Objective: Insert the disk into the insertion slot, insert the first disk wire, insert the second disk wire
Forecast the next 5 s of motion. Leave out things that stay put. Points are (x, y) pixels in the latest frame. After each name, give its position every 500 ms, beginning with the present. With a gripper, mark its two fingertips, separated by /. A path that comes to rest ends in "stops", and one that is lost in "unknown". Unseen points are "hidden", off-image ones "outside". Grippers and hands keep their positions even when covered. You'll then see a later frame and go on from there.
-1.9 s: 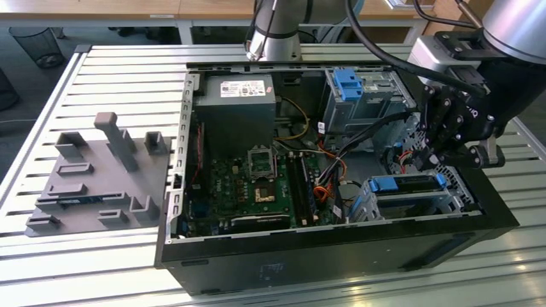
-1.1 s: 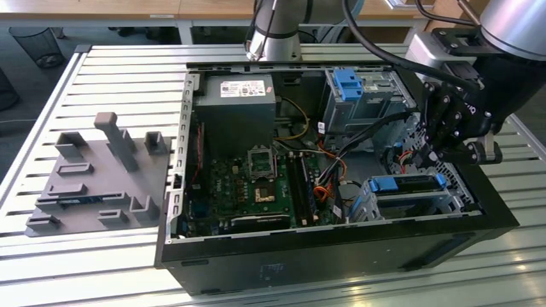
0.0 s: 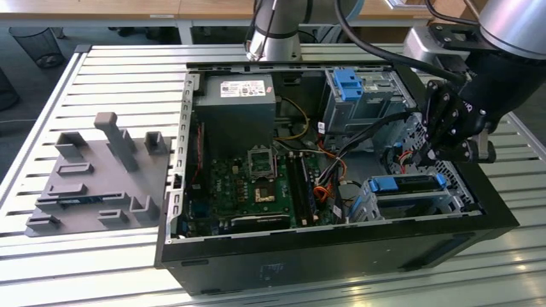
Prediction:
gripper: (423, 161)/(423, 162) (421, 157)/(421, 158) (422, 155)/(423, 155) (423, 154)/(423, 155) (421, 149)/(423, 156) (421, 143)/(425, 158) (419, 144)/(423, 158) (418, 145)/(422, 159) stops

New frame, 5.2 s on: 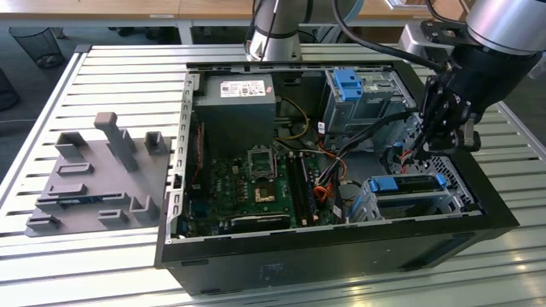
gripper: (419, 151)/(420, 156) (419, 152)/(420, 155) (419, 152)/(421, 156) (419, 152)/(421, 156) (420, 155)/(422, 159) (420, 157)/(422, 161) (420, 158)/(422, 162) (420, 159)/(422, 163) (420, 160)/(422, 164) stops

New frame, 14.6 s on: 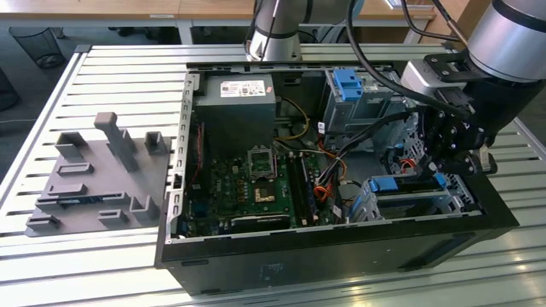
gripper: (424, 172)/(424, 172) (425, 171)/(425, 172) (425, 171)/(425, 171) (424, 171)/(424, 171) (421, 171)/(422, 171) (418, 171)/(418, 171) (417, 170)/(417, 170) (419, 165)/(420, 165) (420, 162)/(420, 162) (415, 162)/(415, 162) (410, 160)/(411, 161)

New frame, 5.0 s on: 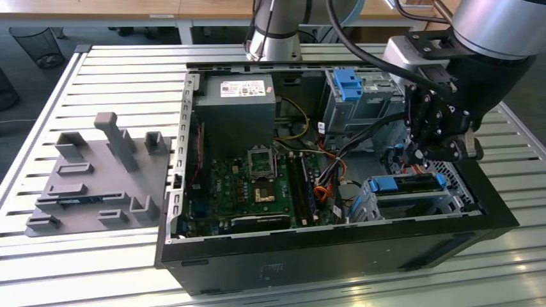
gripper: (410, 160)/(411, 161) (406, 156)/(407, 156) (402, 149)/(402, 149) (400, 148)/(400, 148) (399, 146)/(400, 147) (397, 143)/(399, 147) (395, 141)/(400, 149) (394, 143)/(398, 151) (394, 147)/(398, 155) (394, 150)/(398, 158) (395, 153)/(399, 161)

